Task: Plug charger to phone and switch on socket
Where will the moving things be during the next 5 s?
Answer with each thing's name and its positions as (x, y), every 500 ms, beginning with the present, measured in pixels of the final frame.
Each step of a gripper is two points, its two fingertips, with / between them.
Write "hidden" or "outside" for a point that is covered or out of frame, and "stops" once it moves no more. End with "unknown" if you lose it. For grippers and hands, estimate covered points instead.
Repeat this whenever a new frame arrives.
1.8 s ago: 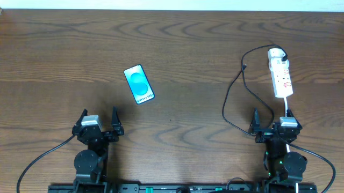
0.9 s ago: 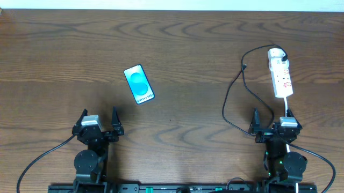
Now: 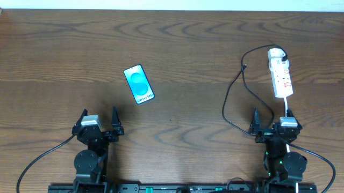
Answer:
robot's left gripper: (87, 110)/(114, 108) (84, 109)/(112, 106) (78, 99)/(108, 97) (103, 51)/(132, 51) (115, 68)/(141, 66) (113, 65)/(139, 59) (121, 78)/(143, 69) (125, 83)/(146, 75) (129, 87)/(151, 79) stops

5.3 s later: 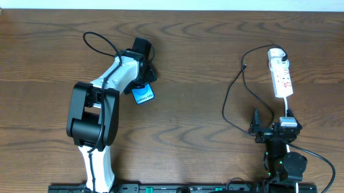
blue-screen smartphone: (139, 84) (139, 88) (157, 89) (181, 88) (183, 86) (183, 86) (183, 84) (182, 83) (178, 83) (174, 82) (171, 82)
robot's left gripper: (130, 89)/(149, 81) (132, 90)/(147, 83) (142, 89)/(158, 80) (176, 94)/(187, 80) (178, 92)/(188, 77) (179, 92)/(188, 77) (179, 91)/(189, 76) (180, 89)/(189, 74) (174, 87)/(185, 75) (167, 87)/(179, 74) (167, 87)/(178, 73)
robot's right gripper: (255, 109)/(285, 110) (255, 109)/(285, 110) (255, 109)/(285, 110) (255, 109)/(285, 110) (255, 109)/(285, 110) (255, 109)/(285, 110) (255, 109)/(285, 110) (255, 109)/(285, 110) (260, 109)/(291, 111) (242, 112)/(263, 110) (243, 105)/(255, 109)

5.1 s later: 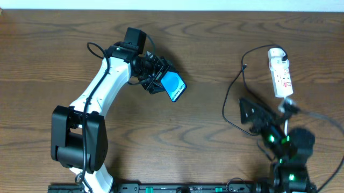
blue-screen smartphone: (170, 82) (170, 82) (170, 82) (172, 83) (176, 84) (179, 85) (187, 80) (181, 84) (180, 90) (176, 94) (172, 97)
robot's left gripper: (167, 87)/(178, 73) (167, 87)/(178, 72) (167, 86)/(178, 71) (167, 86)/(178, 71) (171, 88)/(183, 74) (164, 87)/(180, 69) (111, 97)/(131, 81) (125, 115)/(138, 97) (139, 119)/(150, 97) (147, 118)/(156, 97) (149, 110)/(155, 92)
robot's right gripper: (241, 98)/(254, 104) (197, 82)/(212, 83) (176, 82)/(190, 84) (174, 84)/(181, 86) (176, 85)/(179, 86) (181, 87)/(181, 87) (191, 80)/(191, 80) (184, 89)/(184, 89) (184, 92)/(184, 92) (183, 93)/(183, 93) (174, 99)/(174, 99)

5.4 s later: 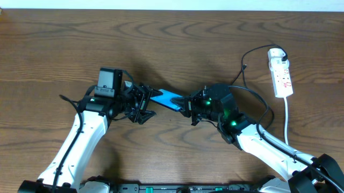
blue-screen smartphone: (169, 100) (167, 97) (165, 95) (164, 94) (164, 94) (170, 91) (176, 87) (180, 89) stops
black charger cable: (248, 90) (248, 90) (248, 90) (248, 90) (248, 90) (248, 90) (248, 90) (248, 90) (248, 92) (246, 95) (246, 97)
robot's left gripper: (155, 111)/(162, 93) (159, 102)/(165, 88) (163, 98)/(167, 88) (165, 90)/(165, 89) (158, 90)/(159, 89) (151, 86)/(152, 85) (173, 84)/(173, 84) (185, 88)/(185, 88) stops
robot's right gripper: (172, 101)/(172, 101) (169, 97)/(169, 97) (164, 95)/(164, 95) (165, 94)/(165, 94) (166, 95)/(166, 101) (183, 85)/(189, 90) (222, 81)/(234, 87) (238, 77)/(253, 86) (227, 78)/(237, 83) (218, 100)/(218, 100) (203, 95)/(221, 93)

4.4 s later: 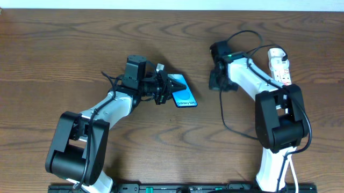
blue-screen smartphone: (182, 90) (182, 90) (182, 90) (182, 90) (182, 79) (187, 66) (182, 61) (181, 59) (182, 60) stops
black charger cable: (247, 94) (246, 98) (246, 97) (246, 97) (248, 93) (239, 104) (235, 103) (234, 105) (233, 104) stops
robot's left gripper: (186, 89)/(186, 88) (186, 89)/(186, 88) (186, 89)/(186, 88) (186, 89)/(186, 88) (187, 79)/(187, 78) (194, 62)/(194, 62) (187, 58)/(188, 57) (188, 56)/(188, 55) (188, 57)/(189, 56) stops
robot's right gripper: (221, 87)/(221, 87) (203, 96)/(222, 94) (210, 96)/(218, 95) (216, 94)/(216, 94) (222, 70)/(222, 70) (201, 112)/(201, 112) (194, 104)/(194, 104) (195, 115)/(195, 115) (189, 106)/(189, 106) stops

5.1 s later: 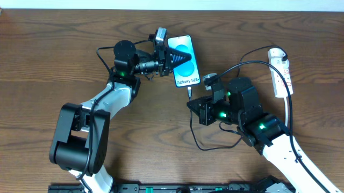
blue-screen smartphone: (184, 61) (184, 62) (184, 62) (184, 63) (184, 63) (183, 64) (182, 64) (183, 63) (186, 60) (190, 58) (193, 57)
robot's left gripper: (191, 58)/(191, 58) (191, 59)/(191, 59) (191, 59)/(191, 59) (191, 60)/(191, 60) (191, 61)/(191, 61) (191, 61)/(191, 61) (190, 63)/(190, 63) (190, 61)/(190, 61) (193, 60)/(193, 60) (195, 54)/(195, 54) (202, 59)/(202, 59)
robot's right gripper: (188, 104)/(188, 104) (188, 104)/(188, 104) (186, 105)/(186, 105) (185, 107)/(185, 107) (186, 107)/(186, 107) (186, 107)/(186, 107) (187, 105)/(187, 105) (186, 99)/(186, 99) (186, 95)/(186, 95) (201, 106)/(214, 100) (195, 96)/(198, 95)

